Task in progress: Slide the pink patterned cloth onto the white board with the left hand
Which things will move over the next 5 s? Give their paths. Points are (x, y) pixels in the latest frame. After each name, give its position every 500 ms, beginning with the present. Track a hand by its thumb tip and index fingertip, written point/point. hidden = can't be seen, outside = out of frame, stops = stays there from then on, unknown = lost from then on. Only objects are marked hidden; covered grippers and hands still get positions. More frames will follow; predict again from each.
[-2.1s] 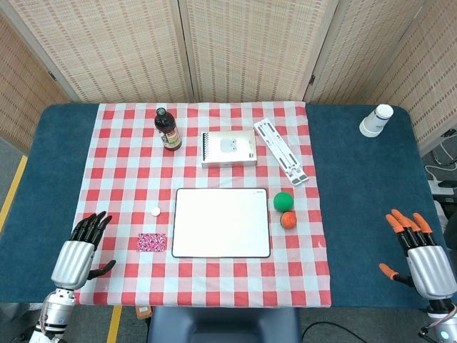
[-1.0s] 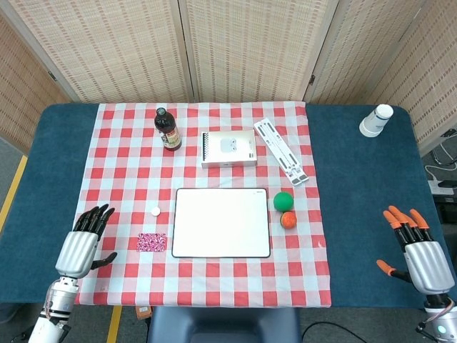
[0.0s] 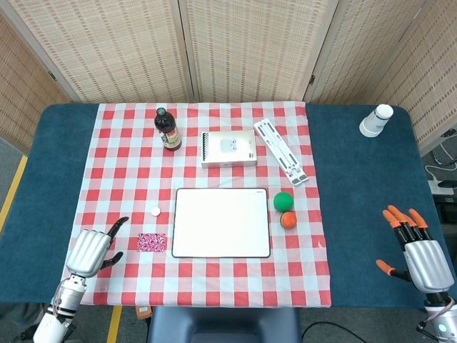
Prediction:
pink patterned cloth: (151, 242) (151, 242) (151, 242) (151, 242) (151, 242) (151, 242) (151, 243) (153, 242) (173, 240) (207, 233) (221, 223)
left robot hand: (122, 253)/(128, 218) (130, 250)/(136, 221) (133, 250)/(136, 221) (135, 252)/(136, 224) (142, 255)/(143, 228) (144, 254)/(145, 230) (143, 254)/(145, 232) (144, 253)/(146, 232) (164, 250)/(166, 229) (198, 242)/(200, 222) (212, 233)/(214, 213)

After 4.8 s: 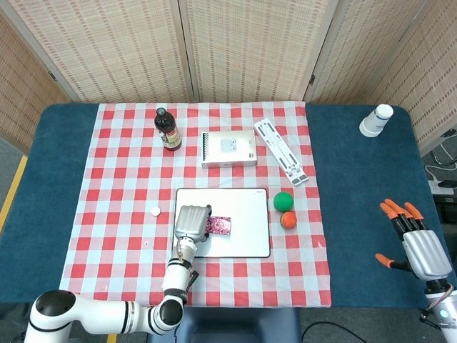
pink patterned cloth: (217, 225) (226, 221) stops
small white round magnet: (156, 212) (156, 212) hidden hidden (156, 212) (156, 212) (156, 212) (156, 210) (169, 211) (206, 218) (223, 219)
left robot hand: (208, 234)/(210, 214) (217, 230)/(219, 210) (190, 218)/(191, 196) (169, 215)/(170, 195) (158, 217)/(159, 202) (156, 217)/(157, 203) (155, 217)/(156, 204) (155, 217)/(156, 204) (167, 217)/(168, 204) (204, 224)/(206, 211) (221, 225)/(224, 212)
right robot hand: (376, 255)/(381, 204) (376, 254)/(380, 203) (374, 255)/(377, 204) (372, 257)/(375, 206) stops

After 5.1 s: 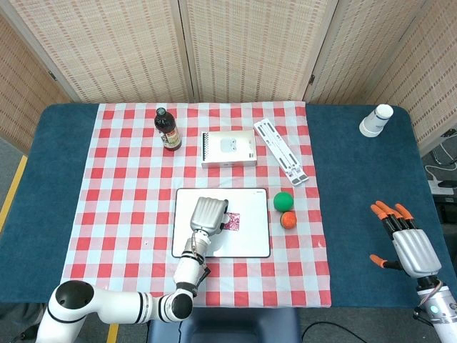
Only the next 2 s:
left robot hand: (223, 225)/(226, 212) (226, 226)/(229, 213) (226, 226)/(228, 212) (218, 220)/(221, 199) (171, 216)/(179, 177)
right robot hand: (370, 256)/(371, 206) (367, 256)/(367, 206) (367, 257)/(367, 207) (368, 256)/(367, 207) (363, 262)/(360, 212)

